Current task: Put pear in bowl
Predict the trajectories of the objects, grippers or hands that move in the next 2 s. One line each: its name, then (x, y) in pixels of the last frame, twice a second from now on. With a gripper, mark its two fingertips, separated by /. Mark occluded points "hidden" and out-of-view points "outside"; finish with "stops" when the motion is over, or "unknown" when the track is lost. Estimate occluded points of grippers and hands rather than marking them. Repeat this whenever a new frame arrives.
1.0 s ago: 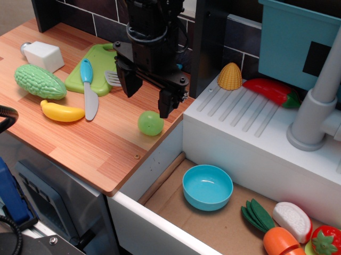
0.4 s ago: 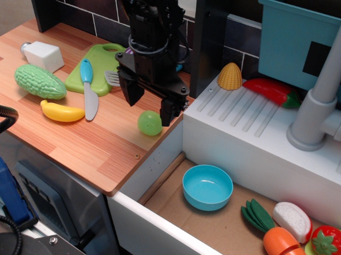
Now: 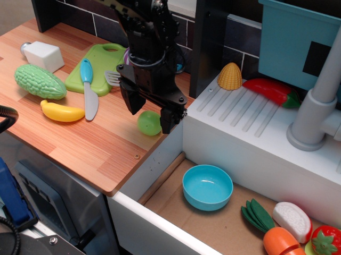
green toy pear: (150, 123) (149, 123) (155, 126) (191, 136) (209, 150)
black robot gripper: (133, 114)/(166, 133) (134, 121)/(160, 135) (140, 126)/(165, 139) (174, 137)/(203, 150) (193, 152)/(223, 163)

